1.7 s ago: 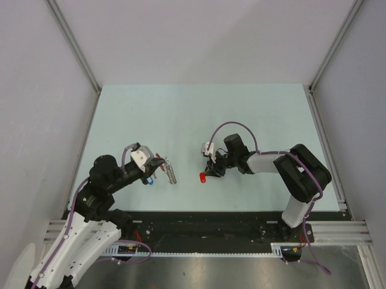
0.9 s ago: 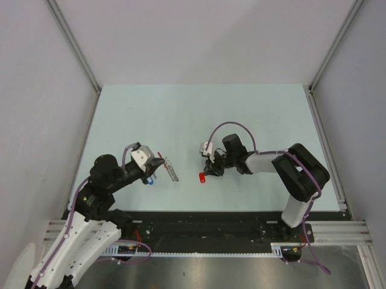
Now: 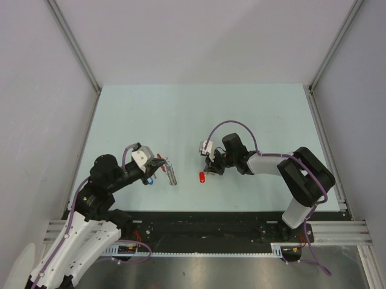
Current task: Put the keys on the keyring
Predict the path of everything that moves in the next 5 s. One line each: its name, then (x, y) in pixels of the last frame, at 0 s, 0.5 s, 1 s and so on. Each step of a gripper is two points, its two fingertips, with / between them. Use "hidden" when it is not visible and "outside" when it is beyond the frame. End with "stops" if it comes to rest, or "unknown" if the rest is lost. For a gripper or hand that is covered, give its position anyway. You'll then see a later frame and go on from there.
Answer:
keyring with metal coil and red handle: (169, 171) (169, 169) (170, 169) (171, 169) (170, 170) (170, 171) (180, 173) (192, 174) (201, 165) (200, 173) (203, 170)
key with red tag: (204, 176) (207, 173) (207, 174) (206, 174) (206, 174) (207, 173) (209, 166) (208, 165) (214, 158) (205, 163) (207, 165)
robot's left gripper: (165, 160)/(165, 160) (165, 160)/(165, 160) (165, 160)/(165, 160) (165, 160)/(165, 160) (165, 160)/(165, 160) (166, 161)/(166, 161) (176, 164)/(176, 164) (191, 164)/(191, 164) (200, 157)/(200, 157) (201, 160)/(201, 160) (203, 159)/(203, 159)
robot's right gripper: (205, 169)/(205, 169) (210, 168)/(210, 167) (209, 169)/(210, 166) (208, 172)/(209, 168) (208, 170)/(208, 169) (209, 168)/(209, 168) (208, 162)/(208, 162) (211, 163)/(211, 163) (217, 154)/(217, 154) (211, 159)/(211, 159) (211, 159)/(211, 159)

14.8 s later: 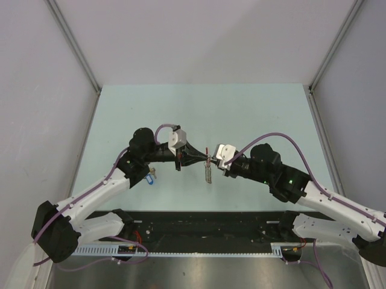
keyring with metal coil and red handle: (208, 168) (207, 169) (207, 169) (208, 171) (207, 175) (206, 177) (207, 176) (207, 174) (206, 173) stops
robot's left gripper: (208, 158)/(208, 158) (208, 158)/(208, 158) (208, 158)/(208, 158) (207, 156)/(207, 161) (207, 161)/(206, 167) (208, 164)/(207, 167) (210, 165)/(210, 165) (209, 161)/(209, 161) (208, 159)/(208, 159) (206, 156)/(206, 156) (205, 151)/(206, 155)

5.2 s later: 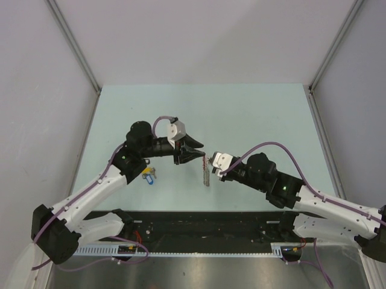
keyring with metal coil and red handle: (206, 172) (206, 174) (206, 176) (209, 176) (210, 176) (208, 176) (206, 173) (204, 169) (200, 166) (200, 160) (201, 151)
robot's left gripper: (204, 146)/(205, 153) (204, 153)/(204, 161) (207, 159)/(207, 165) (208, 164)/(208, 165) (209, 163)/(209, 163) (208, 160)/(208, 160) (208, 157)/(208, 157) (203, 147)/(206, 153) (187, 136)/(196, 153) (159, 145)/(176, 161) (153, 145)/(171, 159)
robot's right gripper: (210, 159)/(210, 159) (212, 162)/(212, 162) (211, 163)/(211, 163) (211, 165)/(211, 165) (213, 163)/(213, 163) (211, 164)/(211, 164) (208, 162)/(208, 162) (211, 160)/(211, 160) (211, 159)/(211, 159) (196, 140)/(196, 140) (210, 153)/(210, 153)

